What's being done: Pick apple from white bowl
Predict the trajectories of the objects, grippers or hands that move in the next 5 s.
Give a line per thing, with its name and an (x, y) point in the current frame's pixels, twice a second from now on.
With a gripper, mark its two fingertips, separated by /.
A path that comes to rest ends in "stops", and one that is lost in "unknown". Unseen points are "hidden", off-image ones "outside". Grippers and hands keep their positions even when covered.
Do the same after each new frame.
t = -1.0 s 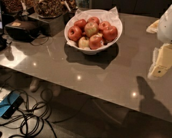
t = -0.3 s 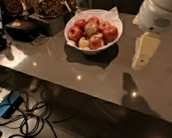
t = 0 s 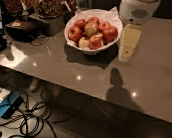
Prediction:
robot gripper: (123, 60)/(123, 18) (118, 57)/(120, 16) (103, 49)/(110, 10) (94, 40)/(102, 5) (89, 38)/(99, 5) (81, 31)/(95, 5) (78, 29)/(97, 8) (78, 30)/(100, 13) (80, 32)/(99, 17) (80, 34)/(98, 20) (81, 35)/(97, 22)

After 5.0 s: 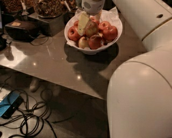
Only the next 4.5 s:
red and green apple: (91, 29) (91, 29) (92, 29) (92, 29) (92, 28) (92, 28) (92, 28) (91, 25) (90, 19) (88, 12)
robot gripper: (81, 35)/(97, 22) (82, 36)/(97, 24) (85, 37)/(98, 27) (86, 39)/(98, 29) (88, 39)/(98, 29) (88, 39)/(98, 29) (88, 39)/(98, 29) (87, 36)/(96, 26) (86, 30)/(95, 20) (85, 23)/(93, 13)

